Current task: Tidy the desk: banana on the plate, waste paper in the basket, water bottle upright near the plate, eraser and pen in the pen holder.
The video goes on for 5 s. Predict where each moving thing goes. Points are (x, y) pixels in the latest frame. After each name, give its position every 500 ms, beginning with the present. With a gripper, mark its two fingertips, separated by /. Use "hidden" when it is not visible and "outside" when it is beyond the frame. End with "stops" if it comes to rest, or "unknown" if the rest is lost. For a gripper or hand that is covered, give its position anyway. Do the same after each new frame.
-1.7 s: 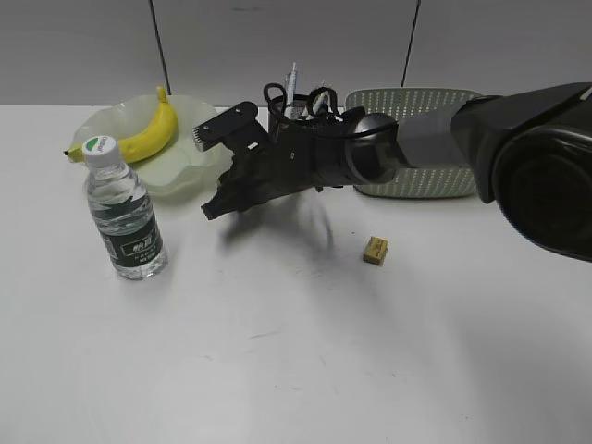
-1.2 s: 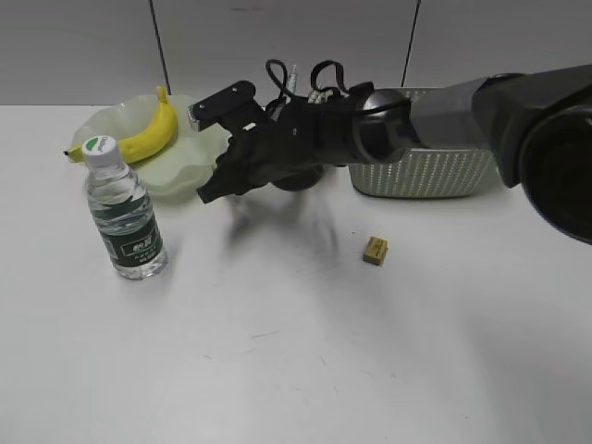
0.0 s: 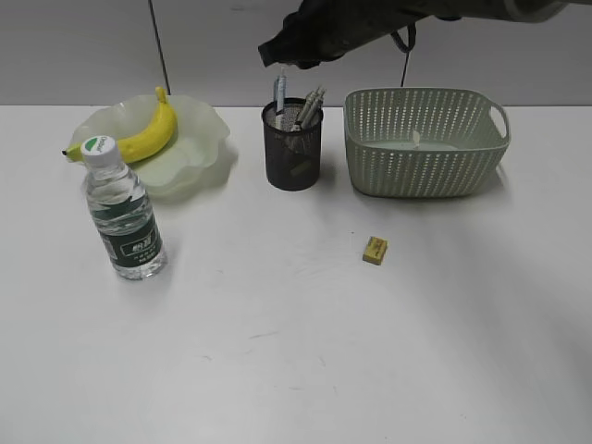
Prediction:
robot's left gripper: outside outside outside outside outside outside outside outside (121, 165)/(151, 173) (314, 179)/(348, 195) (357, 198)/(392, 212)
robot's right gripper: (281, 56)/(289, 53) (279, 111)/(287, 108) (272, 106)/(293, 99) (278, 69)/(301, 61) (355, 105)/(381, 95) (529, 210)/(559, 189) outside outside stops

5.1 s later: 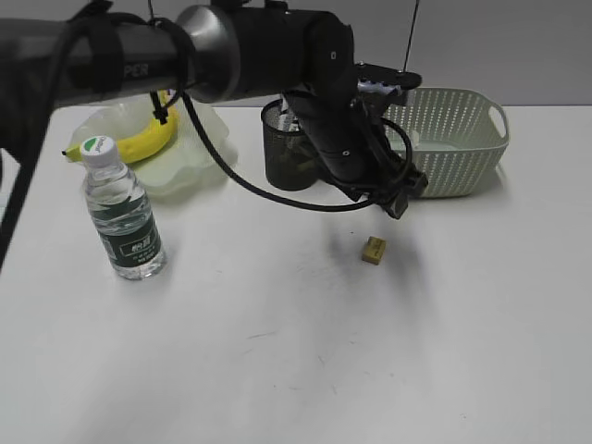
yellow eraser: (375, 251) (375, 251) (373, 250) (337, 172) (299, 87) hidden hidden hidden (301, 155) stops
robot's left gripper: (362, 195)/(397, 210) (365, 229)/(399, 245) (366, 244)/(378, 251) (370, 203)/(383, 210) (302, 79)/(315, 83) (279, 85)/(292, 85) (279, 97)/(301, 96) (262, 64)/(294, 62) outside outside outside

